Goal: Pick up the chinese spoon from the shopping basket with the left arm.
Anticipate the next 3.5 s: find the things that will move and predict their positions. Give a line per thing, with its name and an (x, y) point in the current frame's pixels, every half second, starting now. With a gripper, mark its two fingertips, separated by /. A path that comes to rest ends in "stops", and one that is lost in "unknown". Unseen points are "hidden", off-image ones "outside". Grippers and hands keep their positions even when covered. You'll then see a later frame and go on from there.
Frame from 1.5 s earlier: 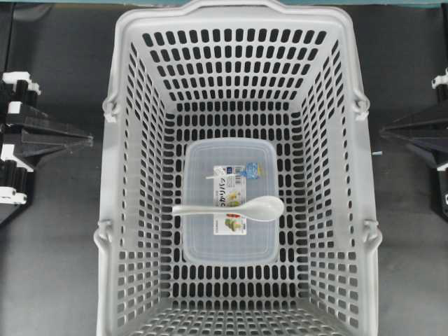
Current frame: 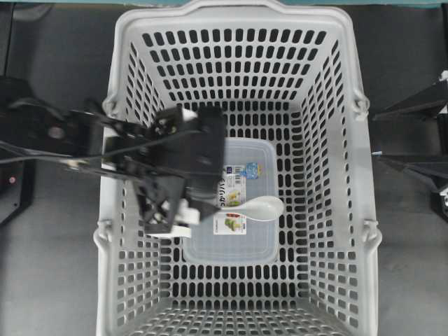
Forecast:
white chinese spoon: (232, 209) (232, 209) (232, 209) (241, 212) (253, 199) (257, 194) (257, 188) (258, 187)
robot's left gripper: (222, 166)/(218, 213) (234, 187)/(229, 234) (227, 193)/(223, 235) (230, 207)/(229, 218) (240, 183)/(239, 197) (241, 183)/(240, 197) (242, 177)/(242, 191) (242, 178)/(241, 191)

